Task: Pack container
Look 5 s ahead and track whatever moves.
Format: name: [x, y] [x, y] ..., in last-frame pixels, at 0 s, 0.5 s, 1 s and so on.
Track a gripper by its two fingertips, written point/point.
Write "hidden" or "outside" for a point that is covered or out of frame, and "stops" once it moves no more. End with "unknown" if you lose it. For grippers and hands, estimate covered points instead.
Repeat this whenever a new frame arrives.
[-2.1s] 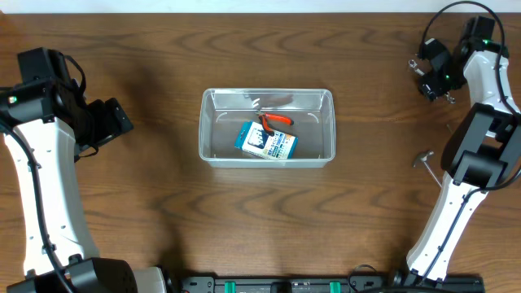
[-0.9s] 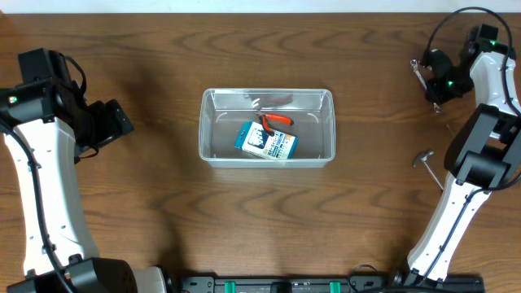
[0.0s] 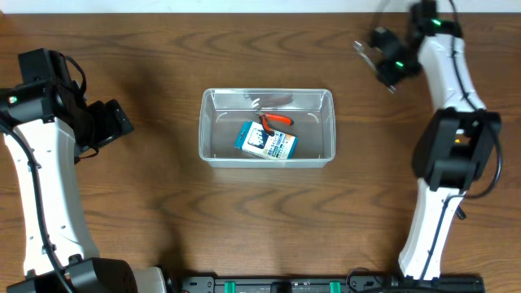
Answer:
silver wrench: [375, 67] [293, 80] [271, 112] stops
robot's right gripper: [377, 75]/[379, 74] [281, 96]/[281, 93] [274, 121]/[275, 119] [278, 141]/[284, 115] [335, 85]/[373, 65] [424, 108]/[478, 118] [390, 193]/[436, 202] [387, 166]/[432, 156] [406, 173]/[444, 159] [419, 179]/[453, 164] [416, 187]/[445, 174]

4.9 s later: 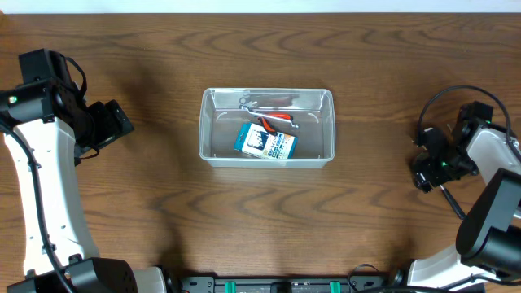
small hammer with black handle: [440, 184] [440, 184] [439, 184] [434, 186] [419, 174] [355, 134] [291, 94] [279, 97] [280, 111] [281, 119] [281, 119]
robot's right gripper: [417, 185]/[447, 172] [418, 185]/[442, 175] [422, 182]/[437, 175] [429, 178]/[431, 177] [428, 167]/[429, 167] [394, 83]/[395, 82] [272, 68]/[273, 67] [262, 122]/[263, 119] [265, 127]/[269, 101] [452, 63]/[506, 40] [487, 117]/outside

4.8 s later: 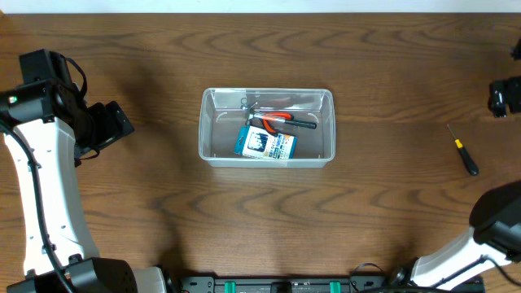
black and yellow screwdriver: [463, 151] [463, 151] [463, 151] [463, 151] [463, 151] [462, 149] hidden hidden hidden hidden [254, 123]
robot's left gripper: [84, 154]/[125, 130] [84, 154]/[125, 130] [83, 151]/[124, 127] [83, 151]/[124, 127] [83, 151]/[124, 127] [83, 151]/[124, 127] [79, 152]/[121, 129] [55, 163]/[97, 136] [41, 169]/[84, 139] [42, 170]/[84, 140] [66, 145]/[111, 125]
robot's right gripper: [492, 105]/outside [472, 130]/[507, 129] [446, 151]/[477, 150] [450, 156]/[477, 156] [456, 157]/[471, 157] [461, 157]/[467, 157] [437, 136]/[442, 136] [351, 50]/[355, 46] [265, 112]/[266, 107] [264, 140]/[267, 123] [262, 92]/[282, 57]

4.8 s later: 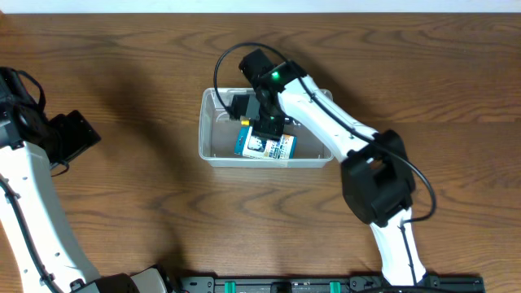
robot's left gripper: [46, 166]/[89, 137] [99, 88]/[147, 87] [116, 64]/[164, 75] [97, 108]/[153, 115] [112, 167]/[163, 171] [116, 177]/[166, 181] [125, 199]/[171, 205] stops
robot's right gripper: [263, 136]/[268, 115] [342, 18]/outside [415, 28]/[463, 22] [406, 104]/[457, 99] [392, 165]/[441, 160] [386, 191]/[432, 185] [385, 194]/[433, 187] [391, 156]/[444, 153] [395, 159]/[440, 167] [390, 160]/[435, 165] [388, 160]/[433, 165]

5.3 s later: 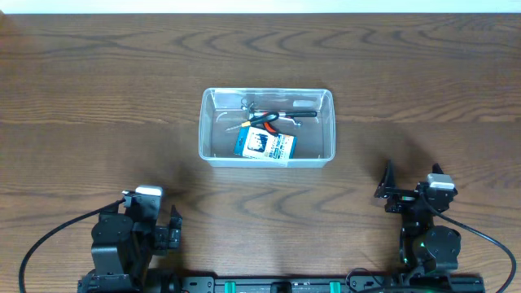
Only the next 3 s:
robot's left gripper: [125, 201]/[172, 207] [119, 174]/[170, 176] [145, 160]/[189, 166] [149, 162]/[192, 168] stops

